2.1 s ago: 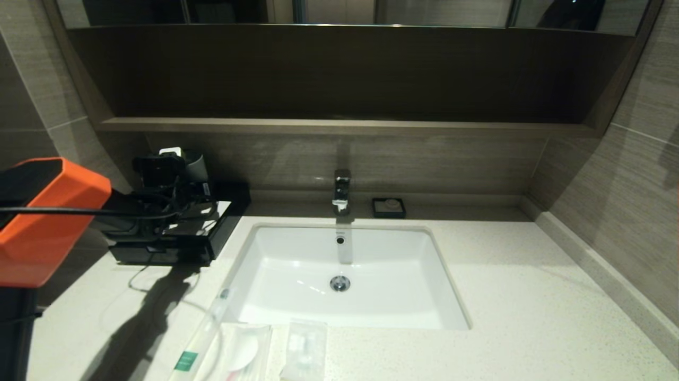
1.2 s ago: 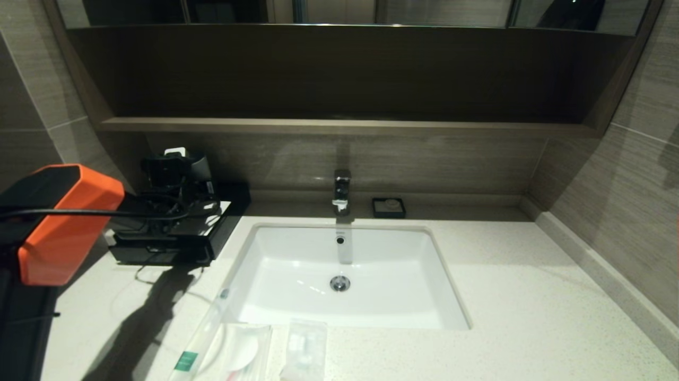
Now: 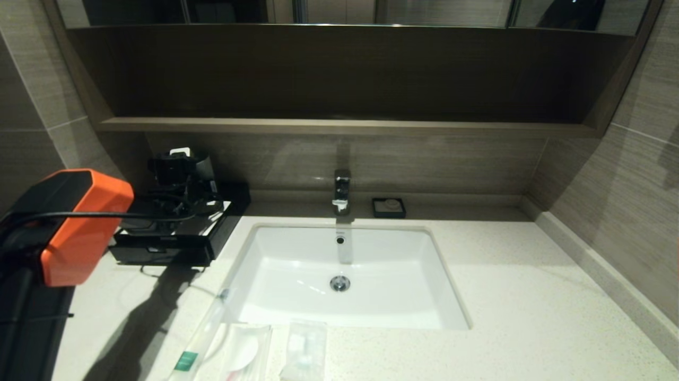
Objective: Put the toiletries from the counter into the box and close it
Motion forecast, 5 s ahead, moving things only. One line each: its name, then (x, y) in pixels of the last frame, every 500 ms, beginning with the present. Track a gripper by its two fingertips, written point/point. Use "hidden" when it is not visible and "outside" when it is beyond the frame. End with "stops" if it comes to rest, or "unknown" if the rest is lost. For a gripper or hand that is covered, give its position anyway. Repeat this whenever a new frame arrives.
robot's left gripper: (192, 184)/(216, 181) (193, 184)/(216, 181) (194, 184)/(217, 181) (194, 183)/(217, 180) (194, 185)/(217, 182) (194, 186)/(218, 183) (190, 187)/(222, 183) (186, 187)/(223, 182) (177, 185)/(217, 179) (180, 185)/(205, 182) (195, 187)/(196, 187)

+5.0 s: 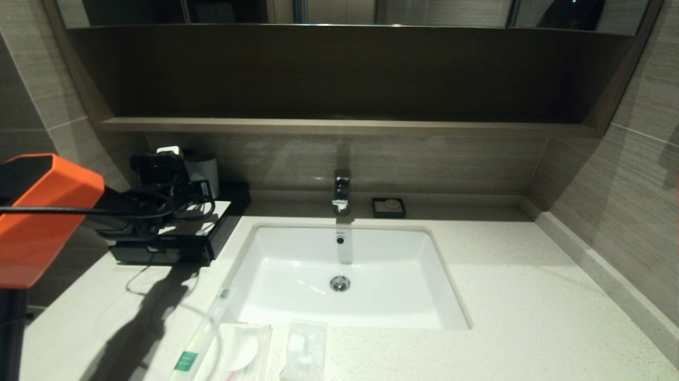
robot's left gripper: (195, 187)/(196, 187) (199, 188)/(200, 188) (202, 189)/(203, 189) (203, 188)/(204, 188) (204, 188)/(205, 188) (205, 189)/(206, 189) (205, 189)/(206, 189) (201, 188)/(202, 188) (192, 189)/(193, 189) (176, 198)/(177, 197) (163, 214)/(164, 214)

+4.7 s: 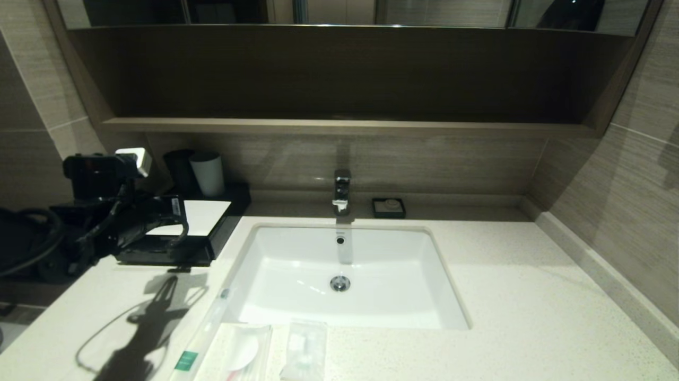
robot's left gripper: (169, 202)/(170, 202) (159, 215)/(161, 215) (125, 230)/(127, 230) (122, 244)/(124, 244) (142, 258)/(144, 258) (139, 253)/(140, 253) (143, 254)/(144, 254) (147, 254)/(148, 254) (149, 252)/(151, 252) (151, 249)/(152, 248) (155, 249)/(157, 249)

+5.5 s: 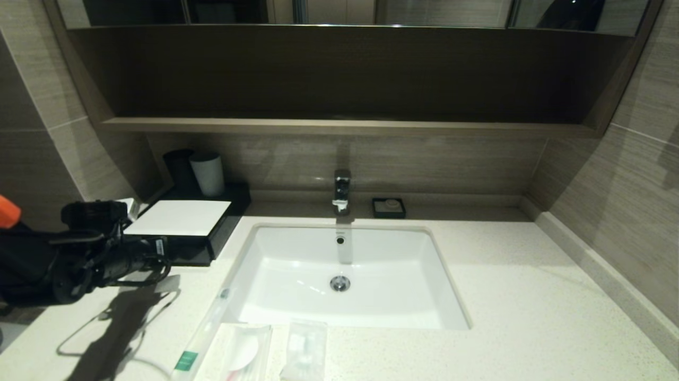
black box drawer: (177, 231) (177, 231) (177, 231) (177, 231) (177, 231) (175, 234) (171, 239) (169, 242) stops
robot's left gripper: (157, 249)/(158, 249) (157, 251)/(159, 251) (159, 250)/(160, 250) (159, 251)/(160, 251) (159, 254)/(160, 254) (158, 258)/(159, 257) (155, 260)/(157, 260) (152, 262)/(154, 262) (149, 265)/(150, 265) (147, 258)/(148, 258) (149, 252)/(150, 252)

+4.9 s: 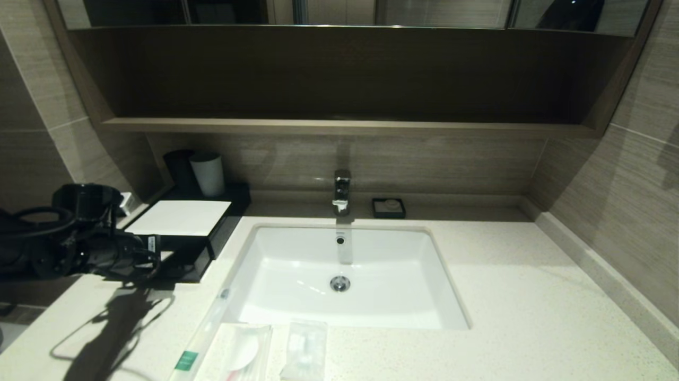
robot's left gripper: (148, 252)/(150, 252) (151, 254)/(152, 254) (151, 252)/(153, 252) (152, 253)/(153, 253) (154, 257)/(155, 257) (155, 259)/(157, 259) (154, 263)/(155, 262) (152, 266)/(153, 266) (150, 271)/(151, 271) (148, 273)/(150, 273) (146, 277)/(147, 277)

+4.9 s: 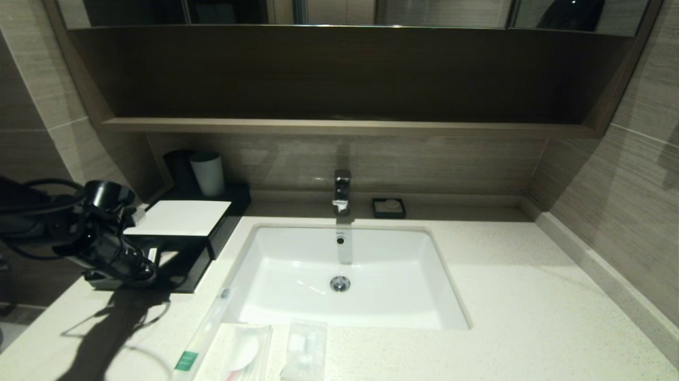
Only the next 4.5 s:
black box drawer: (159, 255) (158, 256) (156, 258) (155, 261) (153, 264) stops
robot's left gripper: (146, 277)/(148, 277) (144, 279)/(146, 279) (142, 283)/(143, 283) (140, 286)/(141, 286) (137, 288)/(139, 288) (132, 290)/(134, 290) (128, 276)/(130, 276) (118, 251)/(120, 251) (130, 267)/(132, 267) (130, 290)/(132, 290)

